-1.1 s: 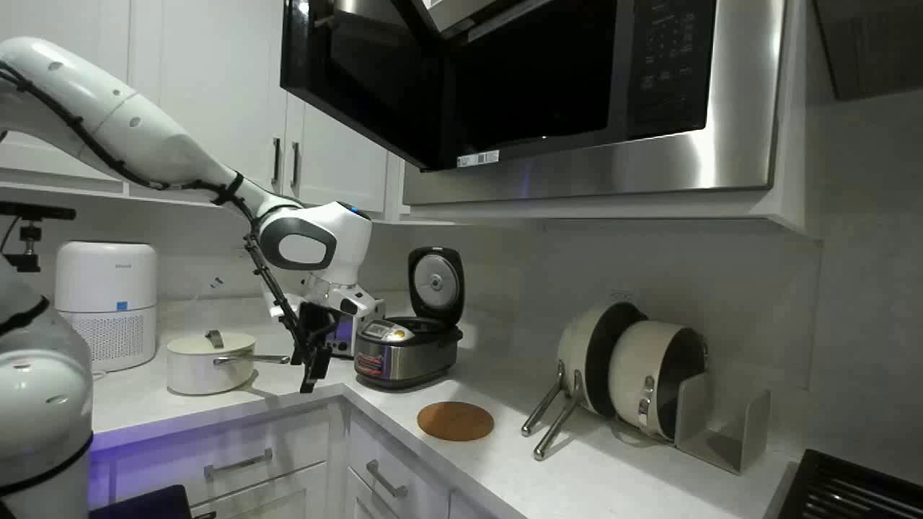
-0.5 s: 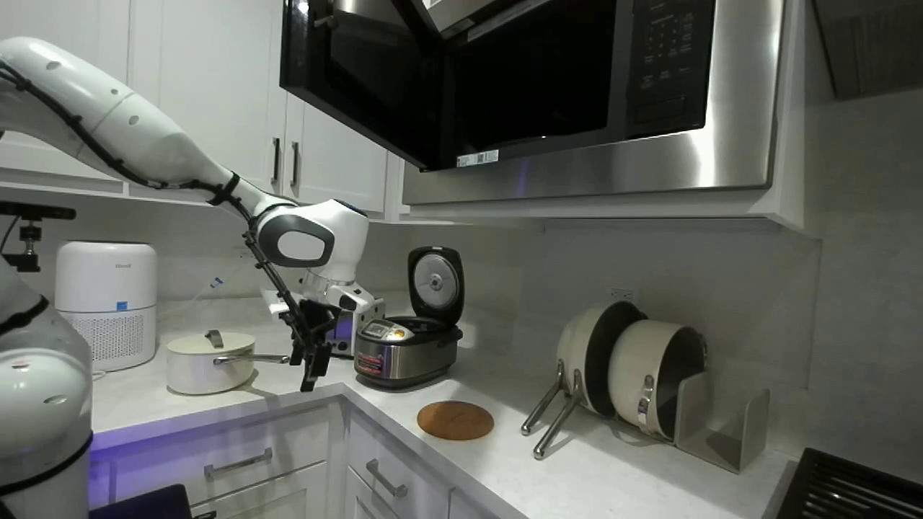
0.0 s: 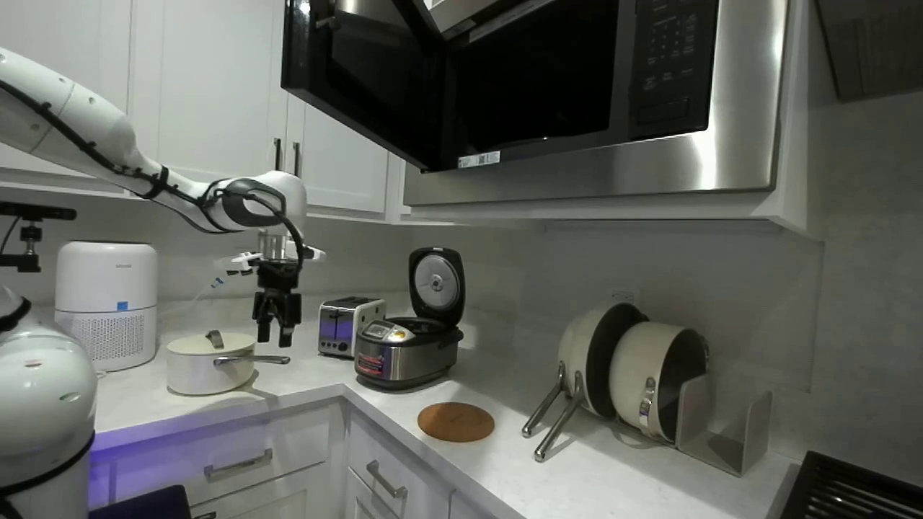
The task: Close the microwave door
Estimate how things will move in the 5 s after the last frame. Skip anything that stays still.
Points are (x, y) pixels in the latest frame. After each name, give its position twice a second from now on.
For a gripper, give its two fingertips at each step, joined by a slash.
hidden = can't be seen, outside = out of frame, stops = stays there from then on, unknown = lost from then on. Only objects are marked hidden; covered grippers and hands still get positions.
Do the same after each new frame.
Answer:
black microwave door: (366, 63) (366, 63) (366, 63) (366, 63) (366, 63) (366, 63) (366, 63) (366, 63) (370, 64) (400, 65) (429, 66)
gripper: (286, 346)/(264, 341) (277, 296)/(257, 306) (287, 251)/(275, 271) (301, 207)/(301, 235) (299, 162)/(316, 193) (275, 119)/(308, 149) (290, 106)/(320, 133) (326, 125)/(345, 147) (359, 140)/(371, 158) (371, 120)/(385, 139) (387, 108)/(404, 128)

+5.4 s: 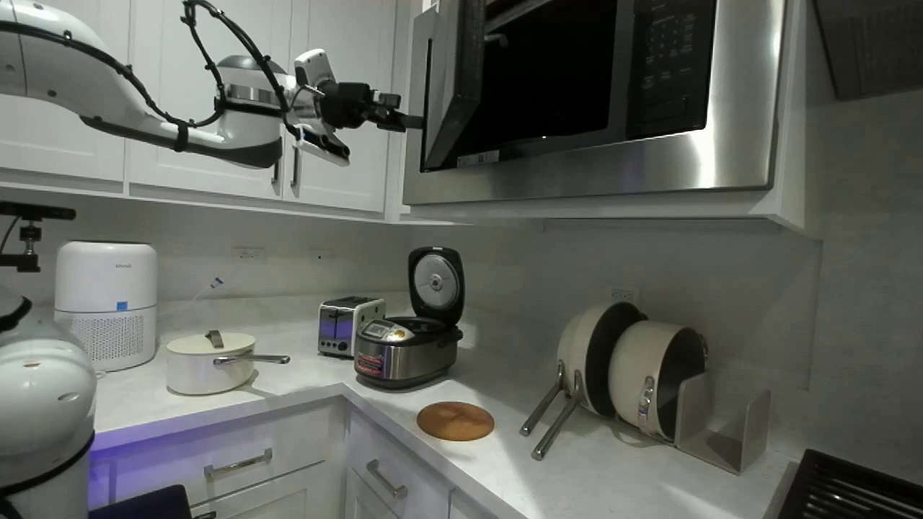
black microwave door: (453, 66) (474, 68) (495, 69) (515, 71) (520, 72) stops
gripper: (401, 103)/(421, 124) (417, 105)/(440, 127) (455, 112)/(466, 135) (490, 129)/(480, 150) (526, 105)/(500, 130) (568, 104)/(532, 130) (581, 110)/(541, 134) (552, 141)/(514, 158) (511, 157)/(477, 175) (451, 160)/(425, 176) (418, 169)/(396, 179)

